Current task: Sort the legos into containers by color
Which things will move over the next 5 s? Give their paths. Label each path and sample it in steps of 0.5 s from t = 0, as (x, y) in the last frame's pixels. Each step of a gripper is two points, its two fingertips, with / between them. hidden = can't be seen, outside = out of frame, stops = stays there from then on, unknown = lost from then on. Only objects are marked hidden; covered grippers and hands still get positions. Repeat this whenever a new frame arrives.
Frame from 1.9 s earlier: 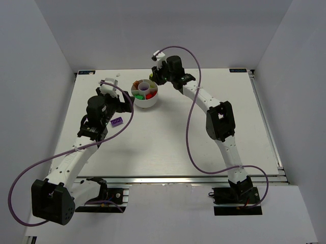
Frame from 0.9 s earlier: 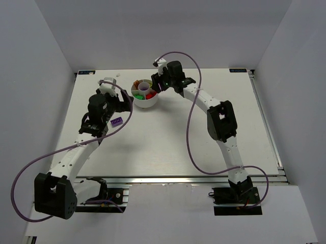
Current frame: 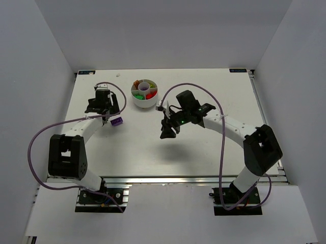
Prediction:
lime green lego brick: (104, 121) (104, 121) (104, 121) hidden hidden hidden hidden hidden hidden (147, 81) (147, 81)
robot's left gripper: (99, 113)/(114, 110) (95, 121)/(105, 117) (99, 121)/(105, 118) (108, 106)/(113, 104) (148, 76)/(153, 79) (152, 77)/(157, 80) (149, 78)/(154, 81) (147, 78)/(152, 81) (146, 78)/(154, 82) (136, 78)/(141, 79) (121, 107)/(133, 114)
robot's right gripper: (160, 137)/(161, 131) (162, 131)/(164, 125) (163, 128)/(164, 122) (170, 121)/(170, 119) (176, 113)/(176, 112) (176, 113)/(176, 113) (176, 113)/(176, 112) (177, 113)/(177, 112) (178, 112)/(178, 111) (179, 111)/(180, 109) (177, 120)/(178, 113)

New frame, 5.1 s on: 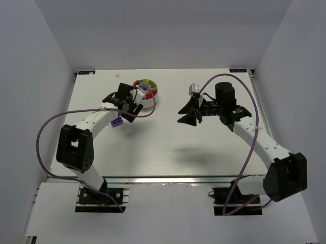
purple lego brick: (117, 121) (116, 122) (115, 123) (115, 123) (116, 123) (126, 101) (135, 82) (142, 79) (145, 79) (146, 86) (145, 88)
robot's left gripper: (121, 110)/(131, 118) (120, 116)/(128, 126) (115, 116)/(123, 126) (112, 117)/(119, 126) (117, 120)/(120, 124) (124, 103)/(129, 106) (136, 78)/(141, 81) (141, 77)/(146, 79) (144, 78)/(148, 80) (141, 78)/(147, 80) (140, 79)/(149, 81)
robot's right gripper: (177, 120)/(178, 113) (178, 121)/(178, 113) (178, 122)/(179, 114) (179, 121)/(180, 112) (179, 121)/(180, 112) (180, 114)/(180, 114) (182, 113)/(182, 113) (183, 113)/(183, 113) (183, 113)/(183, 113) (183, 112)/(183, 112) (184, 114)/(185, 109)

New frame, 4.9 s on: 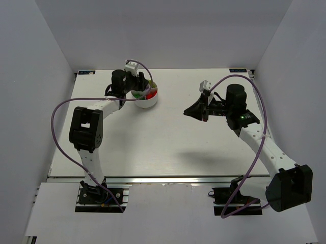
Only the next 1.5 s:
robot's left gripper: (140, 78)/(149, 81) (130, 75)/(144, 79) (126, 99)/(140, 103) (129, 101)/(143, 105)
robot's right gripper: (184, 112)/(184, 111) (189, 110)/(198, 98) (196, 115)/(209, 106) (205, 112)/(220, 106)

